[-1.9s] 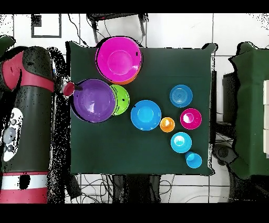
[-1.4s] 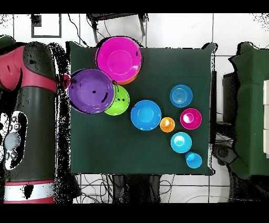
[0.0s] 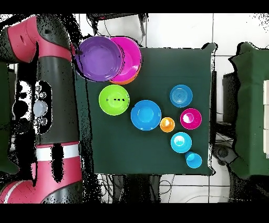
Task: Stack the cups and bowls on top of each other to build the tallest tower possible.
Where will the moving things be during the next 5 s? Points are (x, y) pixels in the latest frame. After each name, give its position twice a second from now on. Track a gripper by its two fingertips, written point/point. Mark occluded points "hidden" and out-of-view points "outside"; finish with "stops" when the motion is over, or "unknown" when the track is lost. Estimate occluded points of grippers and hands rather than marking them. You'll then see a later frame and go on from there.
purple bowl: (100, 58) (98, 56) (101, 53) (103, 48) (104, 46) (107, 45) (112, 44) (117, 42) (121, 40) (123, 39) (123, 38)
gripper: (78, 52)/(78, 52) (77, 51)/(77, 51) (80, 48)/(80, 48) (82, 44)/(82, 44) (82, 43)/(82, 43) (85, 42)/(85, 42) (89, 42)/(89, 42) (93, 41)/(93, 41) (99, 39)/(99, 39) (101, 37)/(101, 37) (101, 36)/(101, 36)

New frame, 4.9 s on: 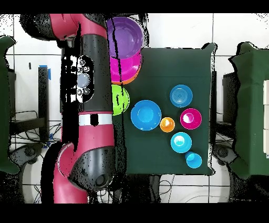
purple bowl: (124, 38) (122, 38) (120, 38) (122, 36) (122, 33) (124, 31) (128, 32) (134, 34) (134, 35) (129, 36) (126, 38)
gripper: (101, 36)/(101, 36) (99, 37)/(99, 37) (98, 36)/(98, 36) (99, 33)/(99, 33) (98, 30)/(98, 30) (99, 28)/(99, 28) (105, 29)/(105, 29) (113, 31)/(113, 31) (112, 34)/(112, 34) (107, 35)/(107, 35) (103, 37)/(103, 37)

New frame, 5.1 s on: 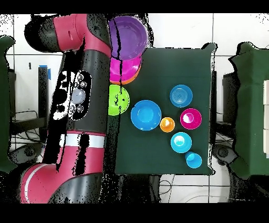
purple bowl: (126, 38) (127, 38) (127, 38) (126, 40) (125, 42) (124, 41) (126, 41) (128, 43) (128, 44) (125, 47) (122, 47)
gripper: (104, 37)/(104, 37) (105, 37)/(105, 37) (105, 36)/(105, 36) (104, 39)/(104, 39) (104, 42)/(104, 42) (102, 40)/(102, 40) (105, 41)/(105, 41) (107, 42)/(107, 42) (107, 44)/(107, 44) (104, 47)/(104, 47) (101, 48)/(101, 48)

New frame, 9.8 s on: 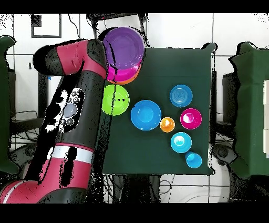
purple bowl: (123, 48) (123, 49) (123, 49) (122, 48) (121, 46) (119, 45) stops
gripper: (103, 49)/(103, 49) (103, 49)/(103, 49) (103, 49)/(103, 49) (102, 49)/(102, 49) (102, 48)/(102, 48) (99, 45)/(99, 45) stops

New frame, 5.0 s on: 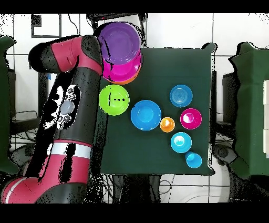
purple bowl: (119, 43) (119, 43) (120, 45) (121, 46) (122, 49) (123, 50) (120, 58) stops
gripper: (99, 44)/(99, 44) (98, 44)/(98, 44) (100, 45)/(100, 45) (101, 47)/(101, 47) (102, 49)/(102, 49) (103, 50)/(104, 50) (99, 49)/(107, 46) (98, 47)/(106, 44) (98, 47)/(106, 44) (98, 47)/(105, 44) (95, 47)/(103, 44)

